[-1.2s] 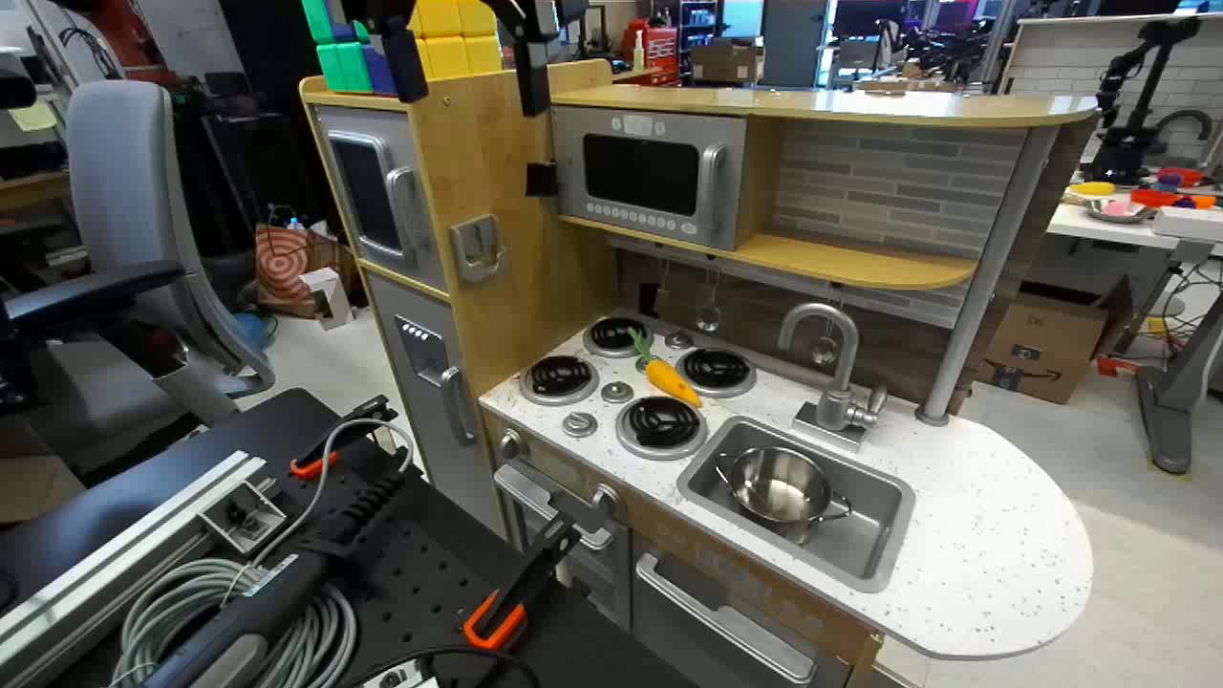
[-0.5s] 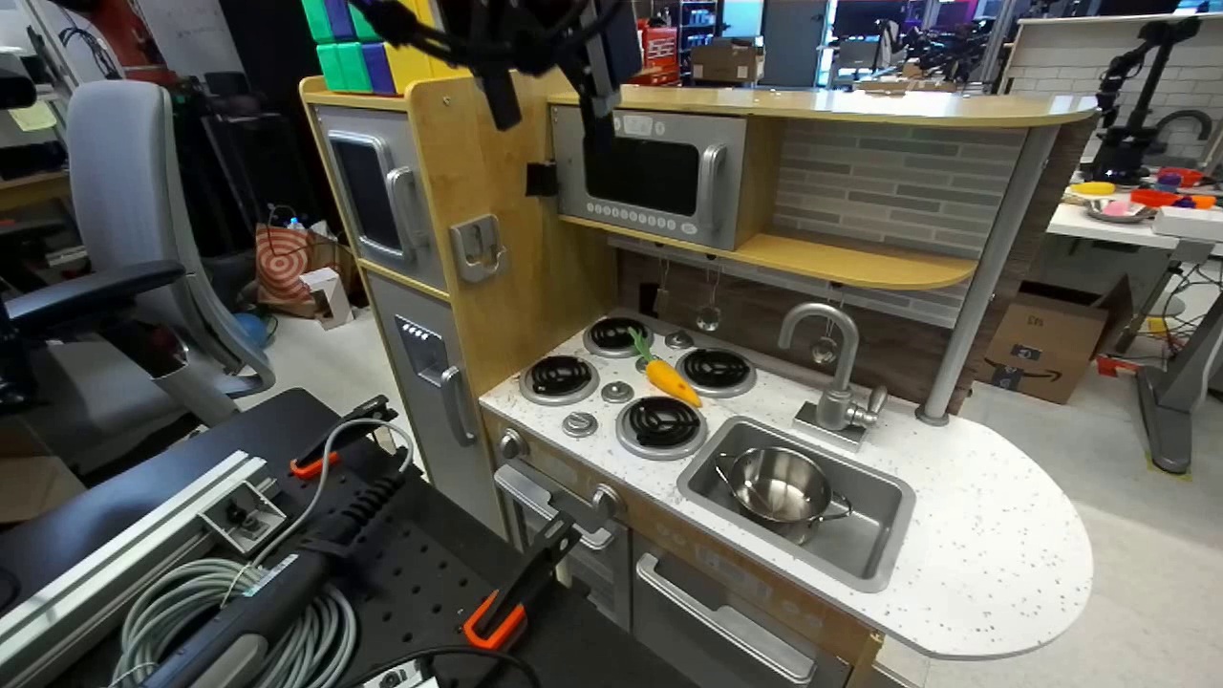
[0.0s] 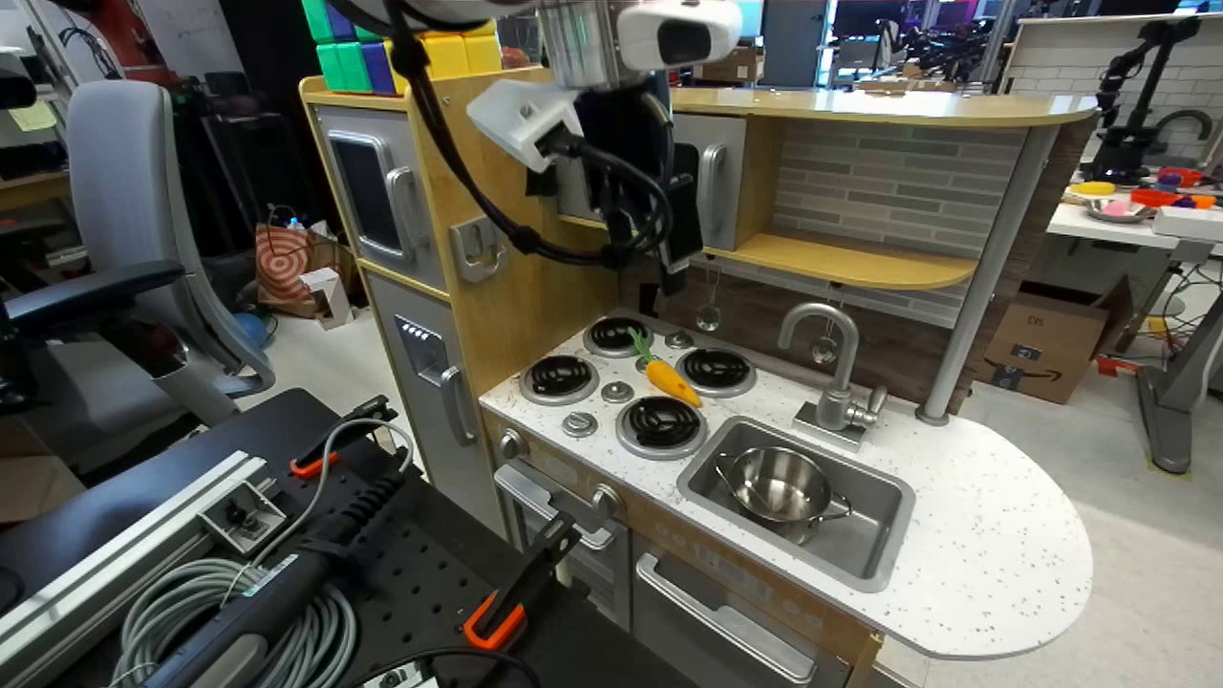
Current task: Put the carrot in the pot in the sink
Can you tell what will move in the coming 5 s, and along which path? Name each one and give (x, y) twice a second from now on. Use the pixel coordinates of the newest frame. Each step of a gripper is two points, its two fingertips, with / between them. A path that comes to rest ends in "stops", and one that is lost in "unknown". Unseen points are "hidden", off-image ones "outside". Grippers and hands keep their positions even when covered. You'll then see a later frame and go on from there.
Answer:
orange toy carrot: (665, 375) (665, 375) (665, 375) (665, 375) (665, 375) (665, 375) (665, 375) (665, 375) (665, 370) (696, 368) (766, 385)
gripper: (674, 290)/(627, 255) (648, 300)/(613, 266) (628, 334)/(618, 294) (611, 359)/(628, 321) (632, 366)/(661, 330) (651, 366)/(686, 331) (659, 381)/(698, 349) (651, 388)/(683, 364) (657, 379)/(667, 372) (691, 359)/(696, 355) (764, 392)/(770, 387)

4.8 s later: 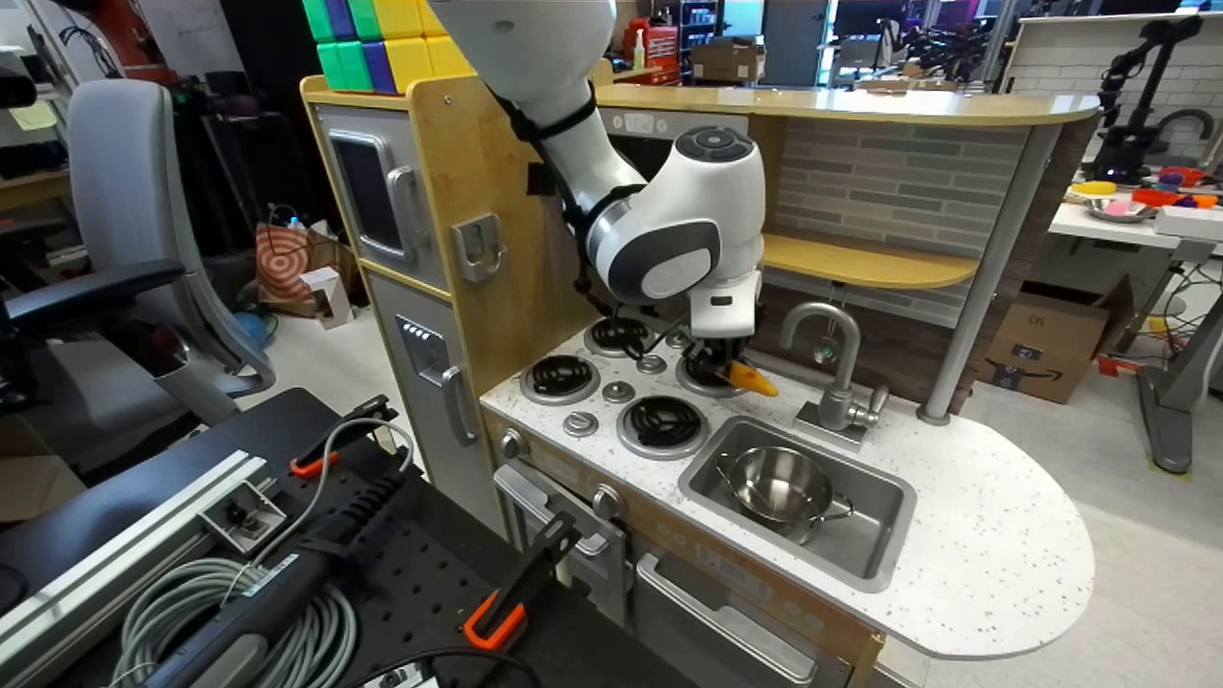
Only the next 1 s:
orange toy carrot: (736, 373) (812, 405) (792, 457)
gripper: (724, 372)/(729, 368) (809, 410)/(815, 406) (783, 418)/(814, 399)

